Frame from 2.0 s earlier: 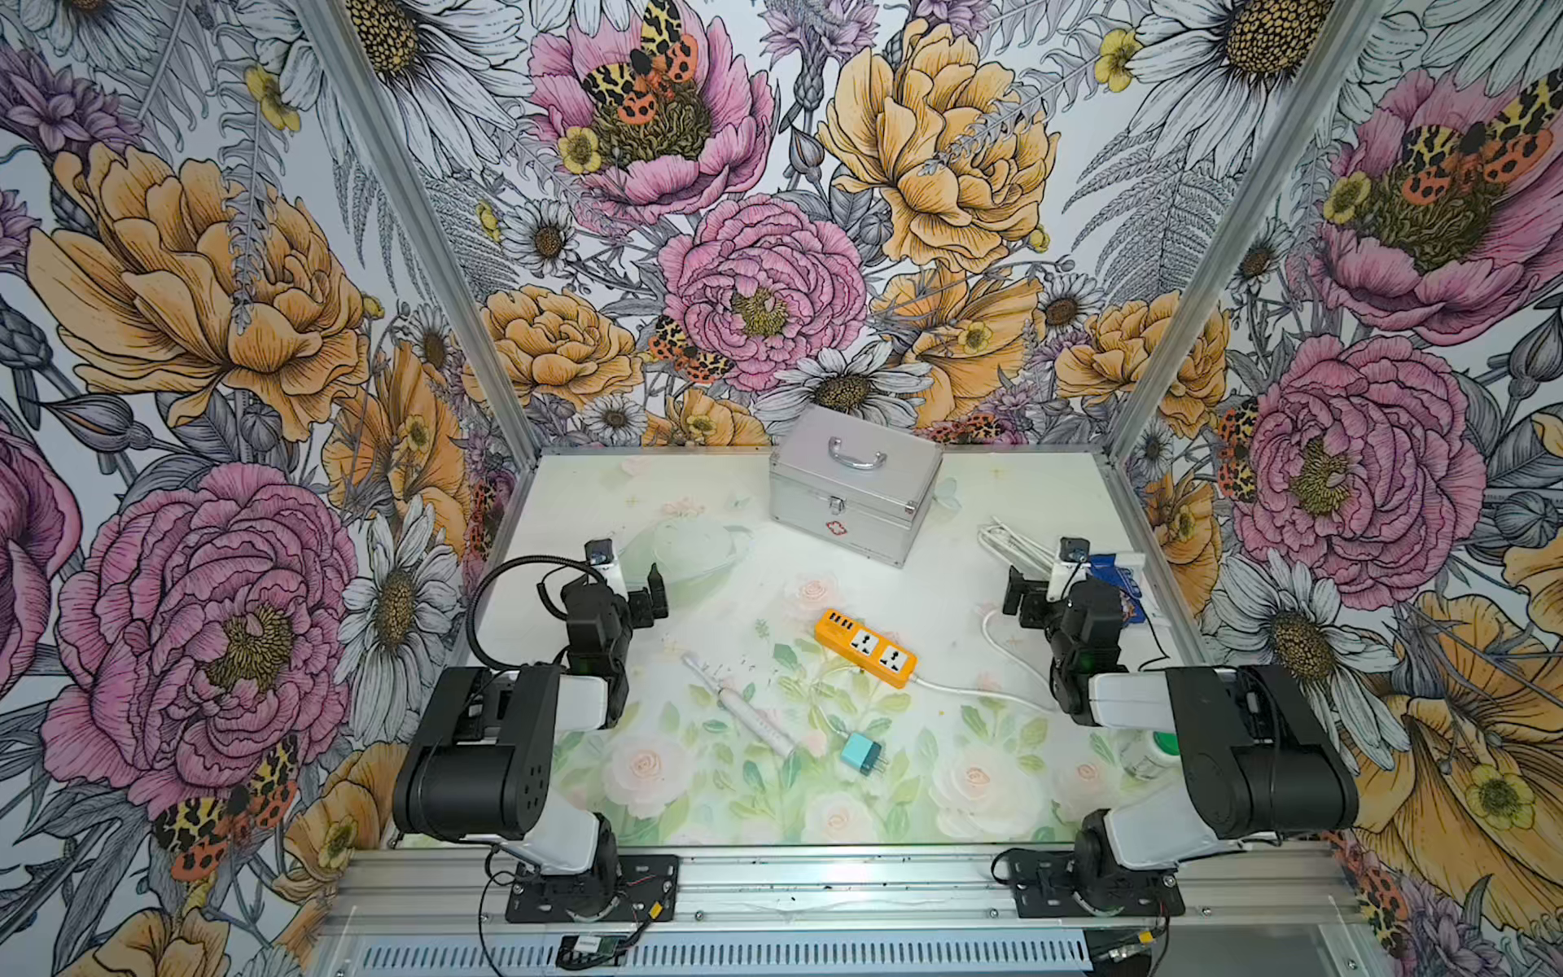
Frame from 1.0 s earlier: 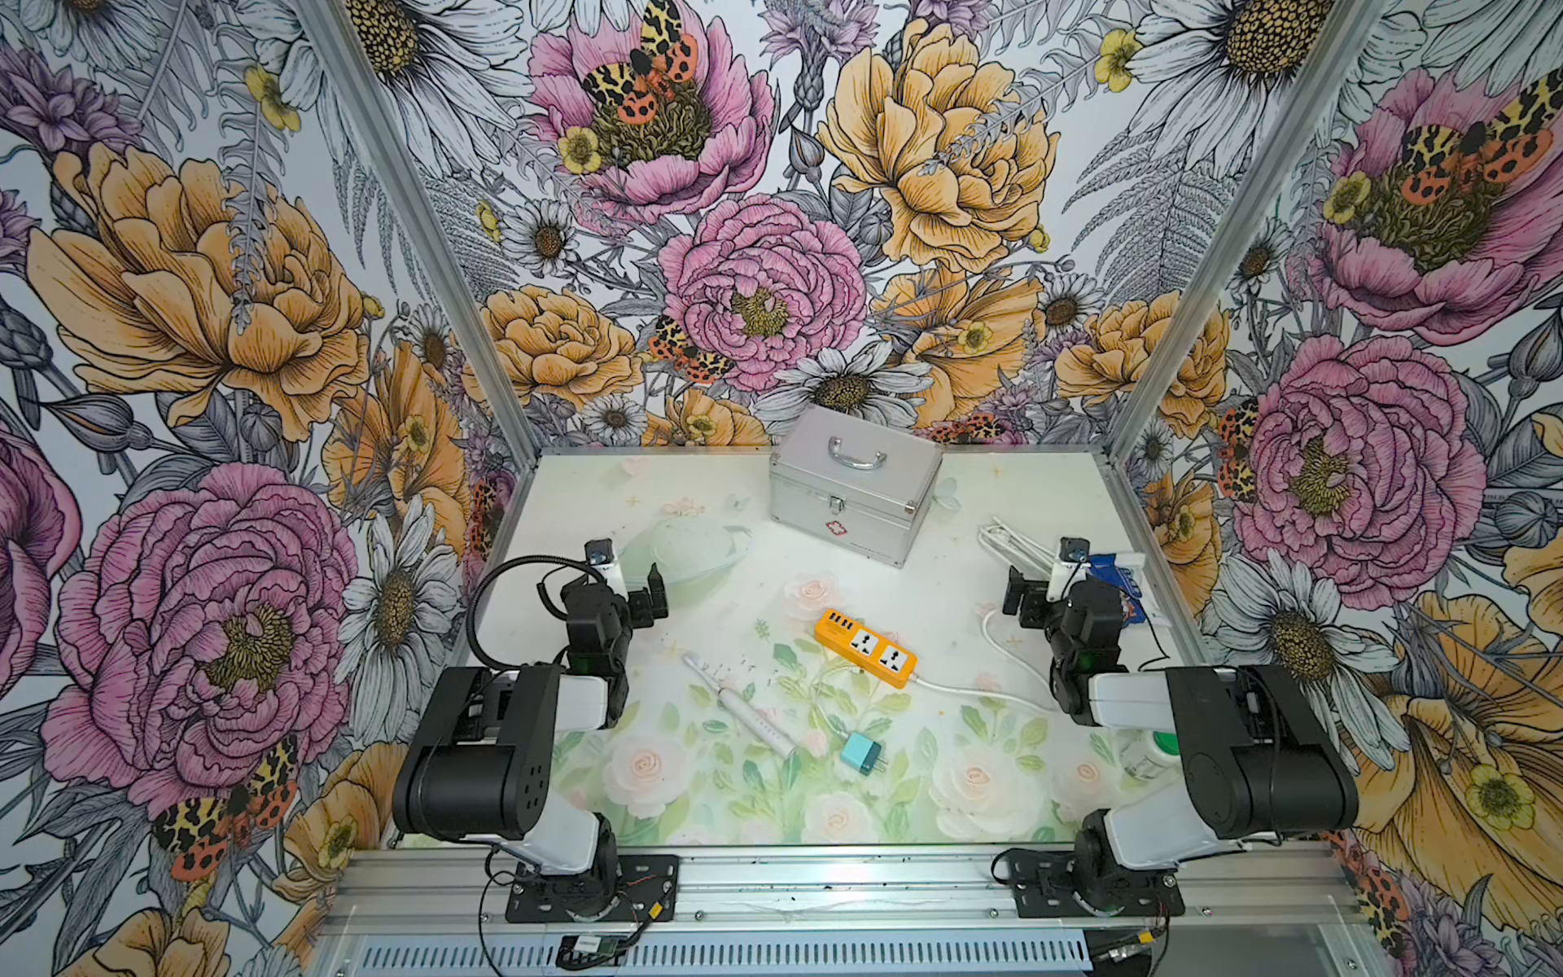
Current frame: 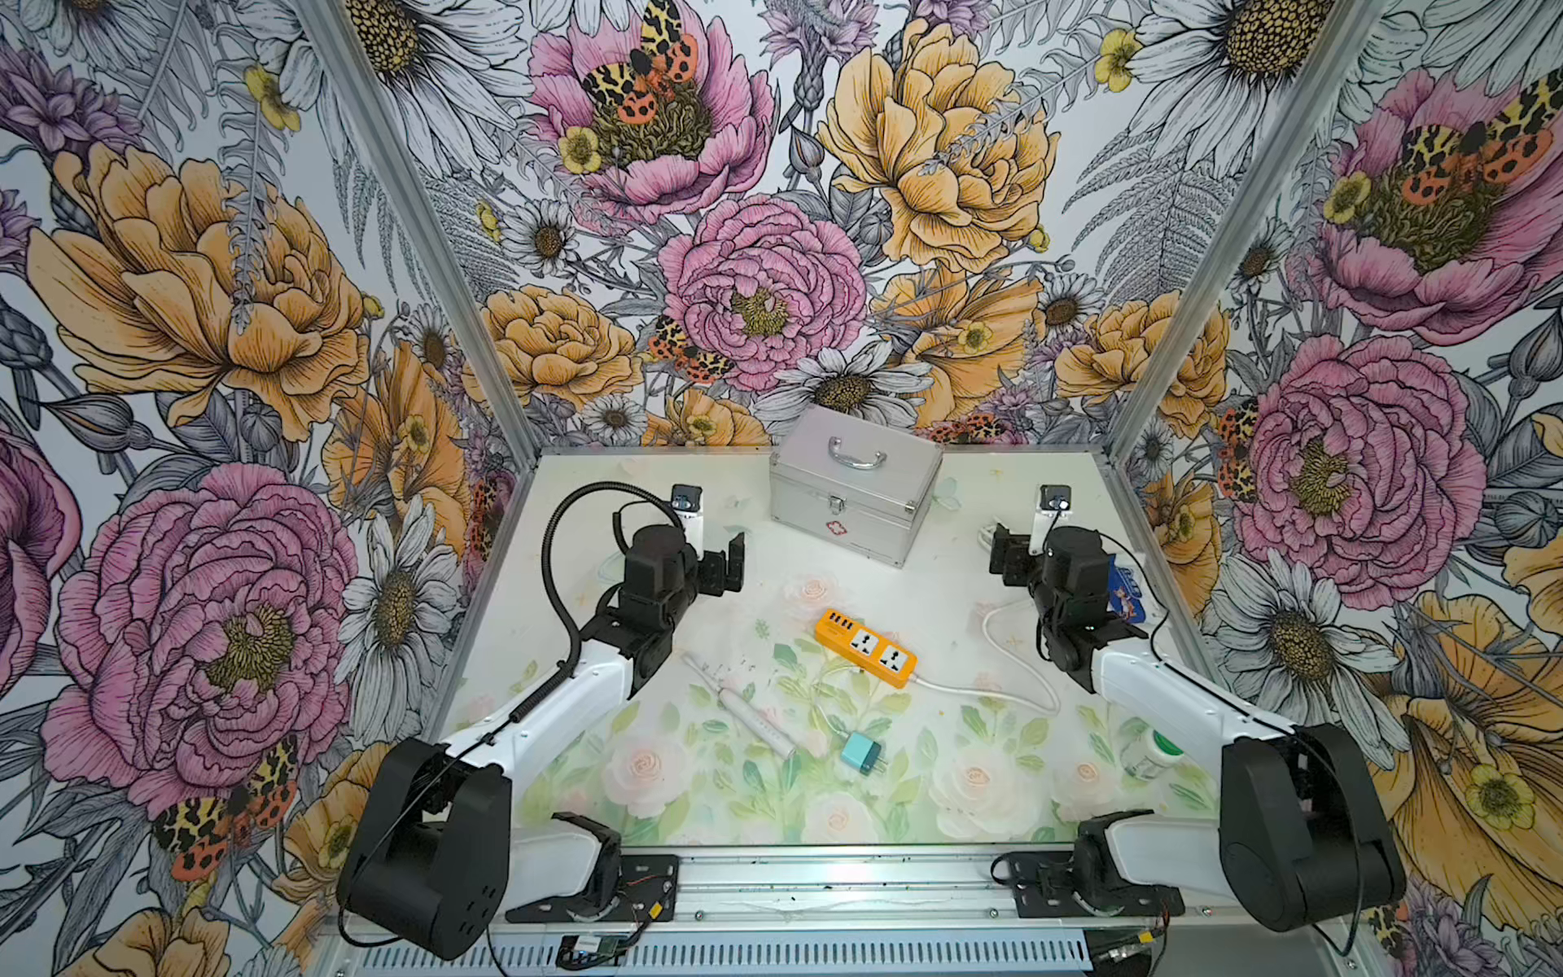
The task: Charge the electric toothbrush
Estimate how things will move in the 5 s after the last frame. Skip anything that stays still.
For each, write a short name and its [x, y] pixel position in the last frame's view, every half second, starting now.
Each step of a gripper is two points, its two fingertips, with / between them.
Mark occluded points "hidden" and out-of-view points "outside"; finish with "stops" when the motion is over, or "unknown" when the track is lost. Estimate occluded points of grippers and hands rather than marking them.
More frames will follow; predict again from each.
robot's left gripper: [677, 527]/[740, 537] [735, 585]/[797, 602] [766, 638]/[826, 659] [815, 711]/[866, 763] [820, 718]/[858, 779] [835, 696]/[874, 753] [842, 687]/[879, 742] [845, 699]/[877, 743] [858, 717]/[872, 737] [857, 701]/[886, 740] [869, 701]/[890, 729]
robot's right gripper: [1000, 528]/[1059, 529] [941, 594]/[991, 591] [908, 642]/[958, 633] [917, 649]/[970, 641] [925, 644]/[979, 636] [927, 642]/[982, 634] [931, 638]/[987, 632] stops

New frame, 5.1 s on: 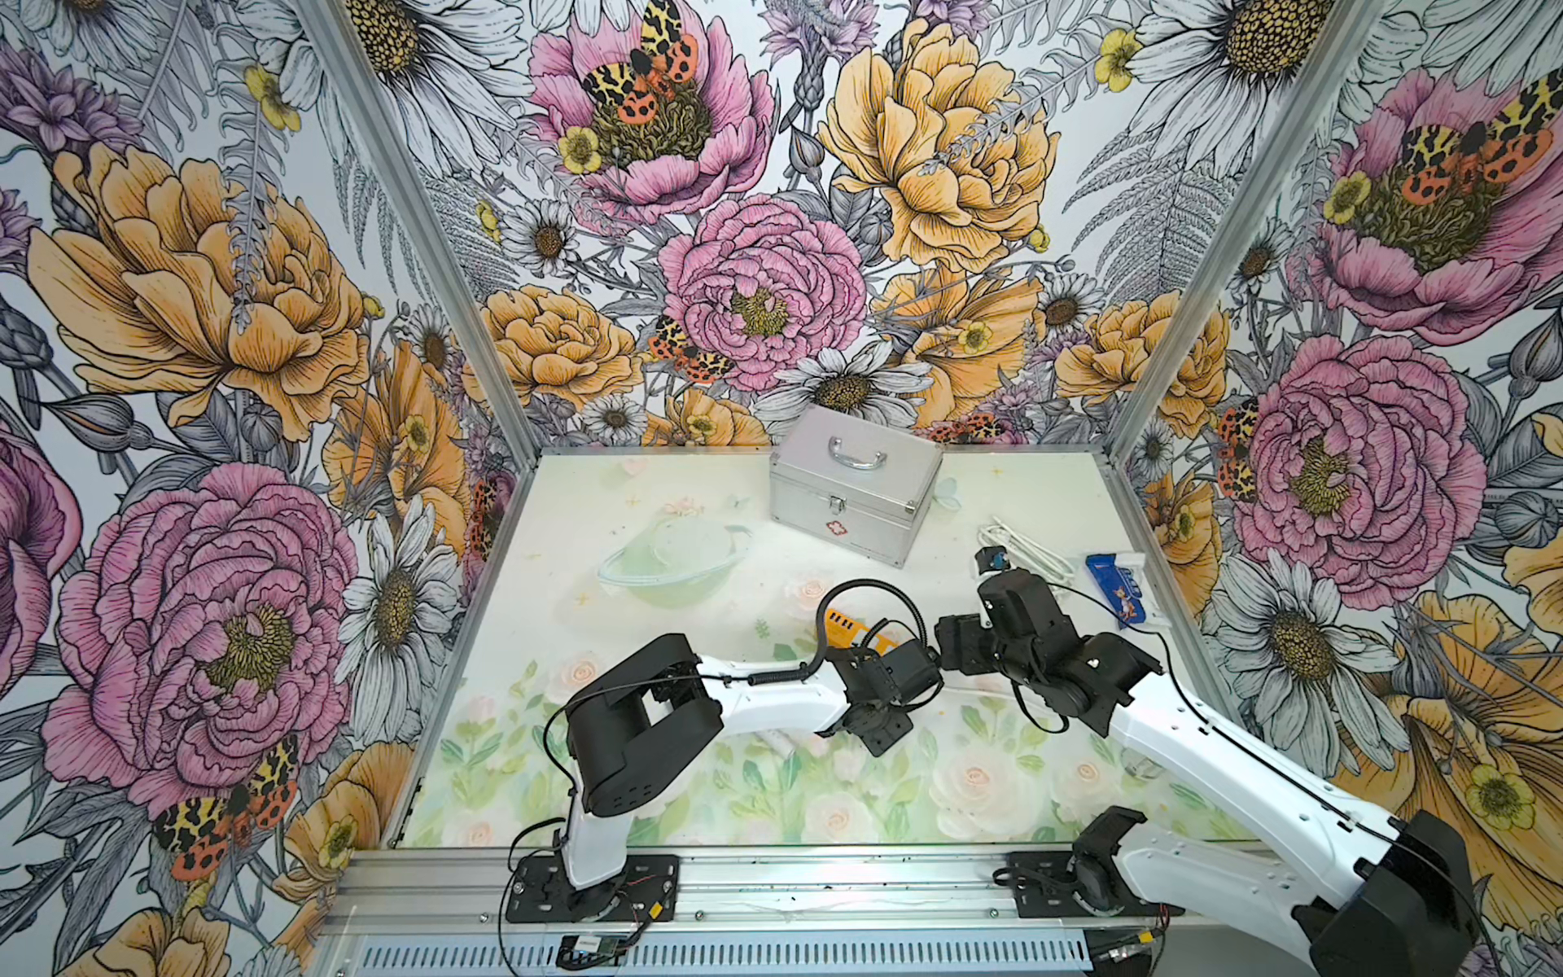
robot's left gripper: [871, 704]/[888, 726] [871, 699]/[888, 722] [858, 634]/[882, 647] [852, 629]/[878, 636] [853, 621]/[878, 625] [844, 655]/[869, 660] [854, 680]/[879, 689] [842, 696]/[878, 715] [820, 669]/[878, 701] [767, 609]/[832, 625] [770, 599]/[834, 612]
robot's right gripper: [938, 629]/[995, 624] [940, 630]/[997, 622] [947, 614]/[1001, 603] [919, 625]/[956, 612] [895, 652]/[931, 630] [916, 628]/[959, 614] [914, 634]/[957, 619] [916, 634]/[960, 620] [917, 623]/[963, 610] [890, 655]/[932, 645] [851, 722]/[893, 697]

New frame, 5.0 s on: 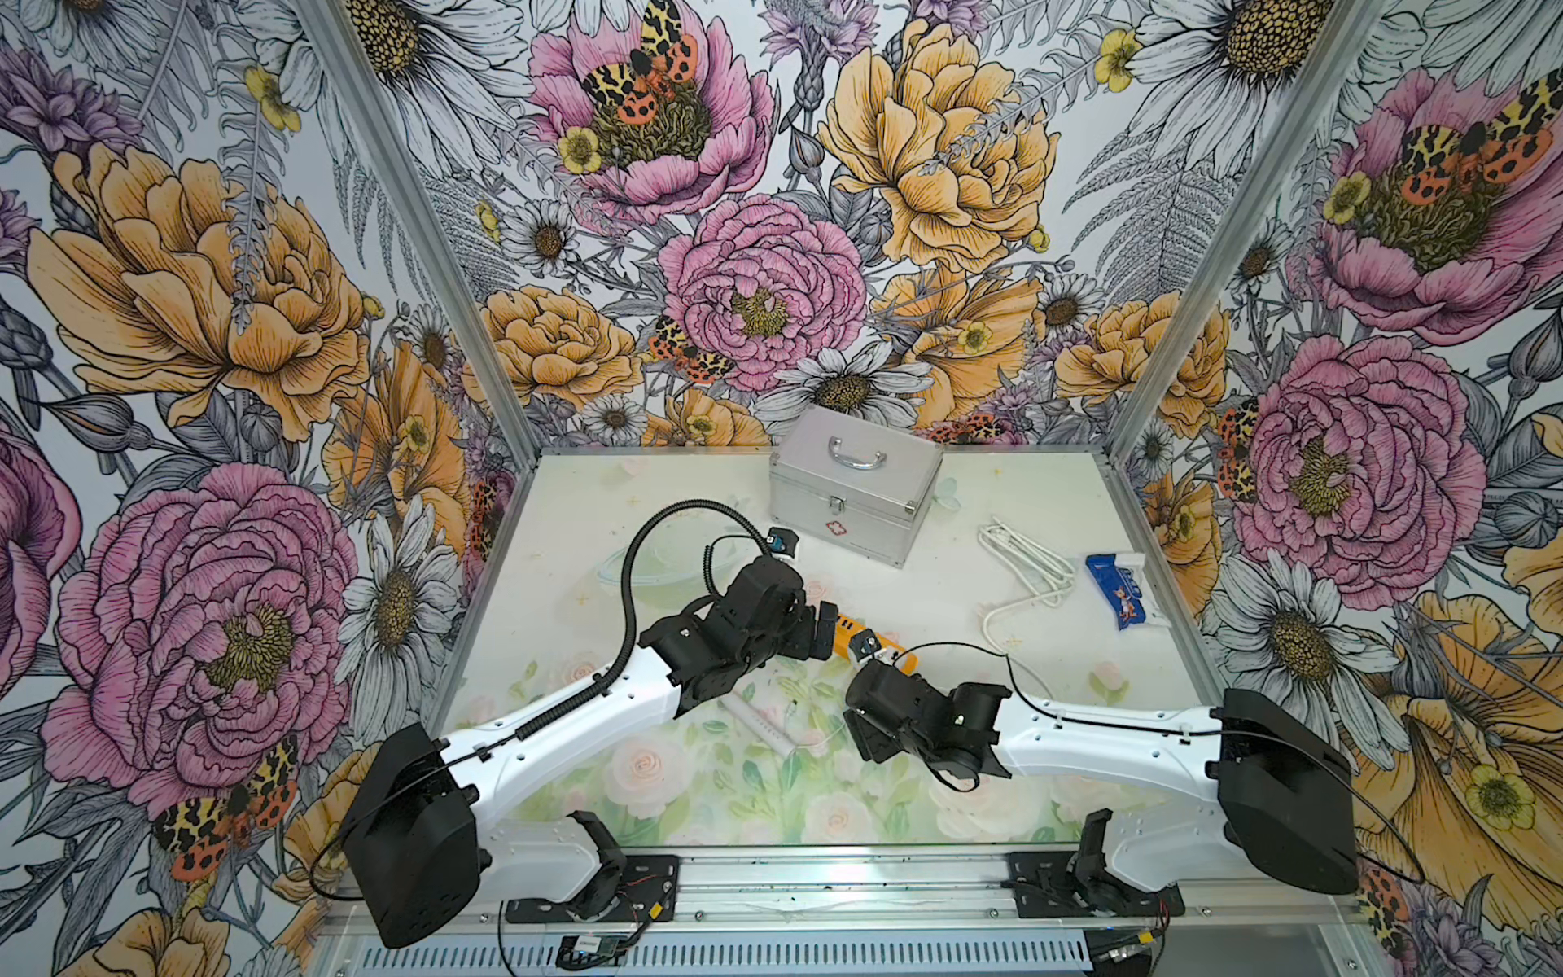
teal charger plug: hidden [862, 701] hidden hidden hidden [860, 688] [858, 668] [854, 673] stops
robot's left gripper: [770, 598]/[834, 612] [769, 594]/[832, 606] [769, 594]/[832, 607] [773, 597]/[836, 611] [774, 599]/[836, 613] [786, 590]/[847, 612] [802, 592]/[848, 641] [813, 587]/[831, 650] [832, 637]/[832, 692] [850, 651]/[846, 696] [846, 672]/[844, 687]
robot's right gripper: [852, 718]/[893, 696] [849, 716]/[888, 682] [851, 718]/[885, 683] [851, 714]/[880, 683] [854, 715]/[873, 695] [854, 705]/[873, 686] [857, 690]/[874, 675] [854, 691]/[870, 676] [852, 695]/[866, 681] stops

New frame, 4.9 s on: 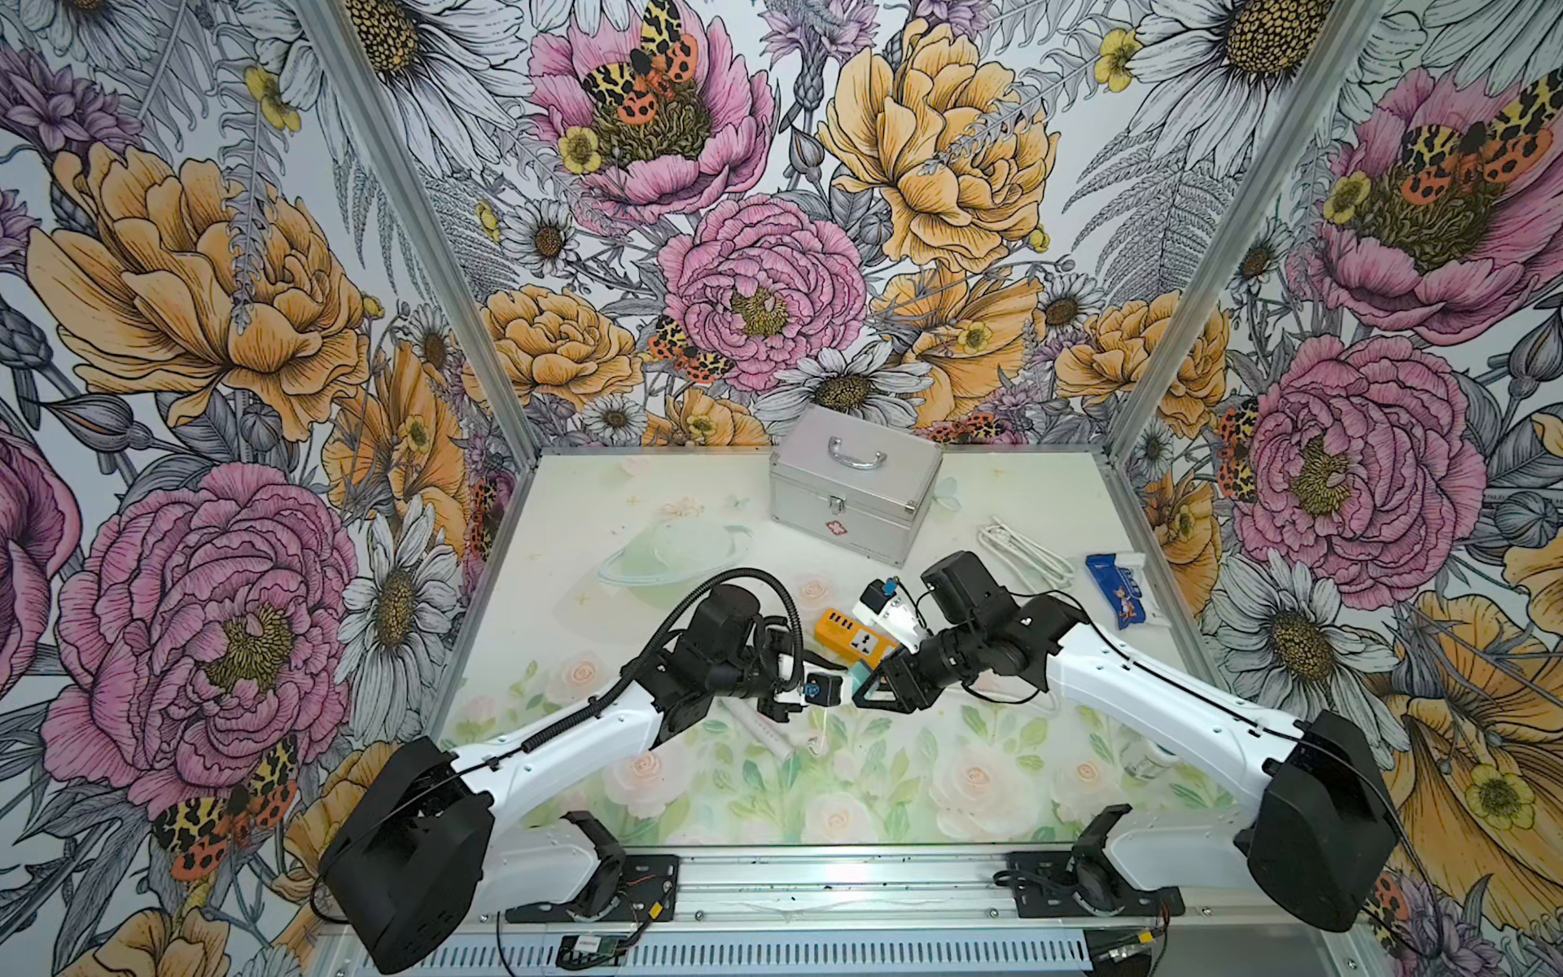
teal charger plug: [855, 681] [845, 691] [840, 699] [843, 695] [855, 664] stops
robot's left gripper: [846, 670]/[844, 686] [858, 664]/[851, 707] [859, 683]/[851, 704] [857, 688]/[849, 709] [863, 650]/[859, 670] [871, 648]/[866, 667] [874, 659]/[868, 677] [867, 668]/[860, 686] [866, 670]/[858, 687] [868, 658]/[861, 676] [869, 657]/[862, 675]
robot's right gripper: [856, 702]/[869, 688] [848, 704]/[860, 690] [851, 715]/[862, 703] [848, 715]/[864, 700] [871, 661]/[900, 641] [921, 625]/[960, 615] [891, 666]/[914, 650] [869, 679]/[891, 653] [851, 670]/[868, 647] [869, 674]/[893, 643] [861, 671]/[880, 645]

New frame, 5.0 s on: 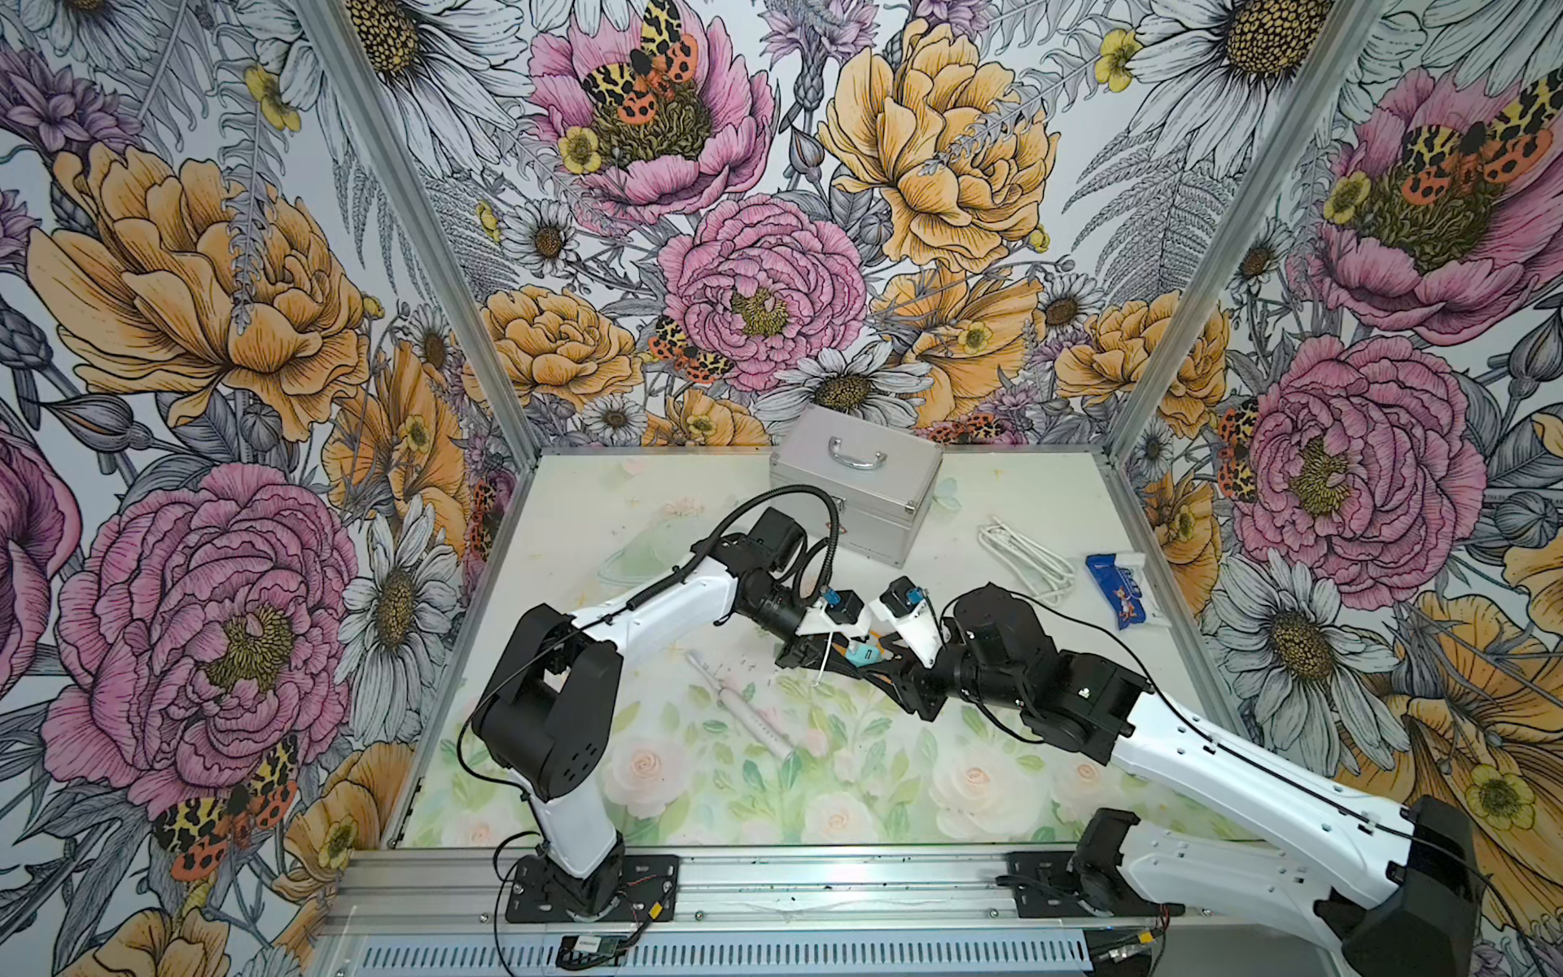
teal charger plug: [862, 655] [862, 655] [869, 655] [899, 650] [895, 648] [892, 649] [891, 648] [875, 647] [856, 636] stops
robot's left gripper: [869, 657]/[862, 675] [871, 660]/[863, 678] [876, 634]/[853, 696] [852, 599]/[847, 660] [844, 573]/[855, 632] stops
robot's right gripper: [861, 671]/[880, 645] [857, 664]/[867, 649] [862, 659]/[873, 646] [892, 649]/[905, 640] [887, 647]/[900, 639] [885, 650]/[898, 641] [891, 648]/[905, 640] [870, 647]/[883, 638] [847, 632]/[858, 623] stops

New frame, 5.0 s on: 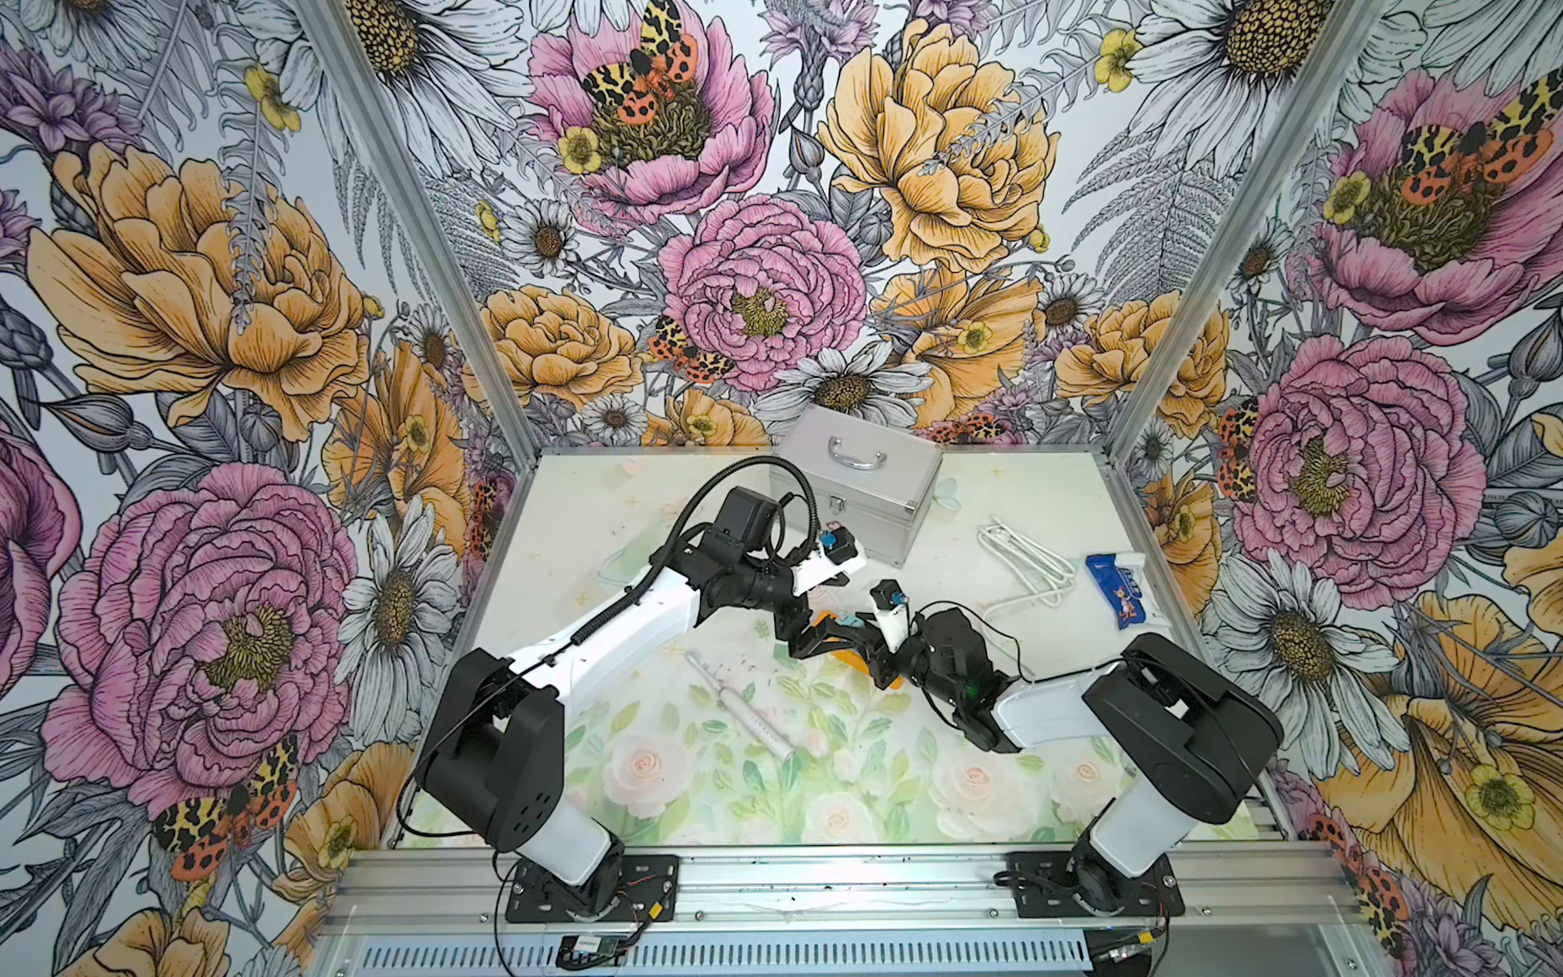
teal charger plug: [852, 630] [860, 635] [855, 635] [852, 635] hidden hidden hidden [825, 647] stops
robot's left gripper: [848, 584]/[858, 642] [848, 584]/[858, 642] [848, 584]/[858, 642] [848, 584]/[859, 643] [849, 585]/[860, 643] [855, 590]/[864, 649] [851, 584]/[863, 640] [780, 548]/[824, 570] [755, 595]/[804, 618] [746, 633]/[782, 656] [762, 638]/[792, 658]
robot's right gripper: [844, 629]/[856, 620] [855, 638]/[867, 629] [848, 639]/[860, 629] [846, 639]/[858, 630] [835, 645]/[847, 636] [820, 652]/[832, 643] [830, 677]/[856, 656] [870, 663]/[902, 643] [887, 649]/[919, 632] stops

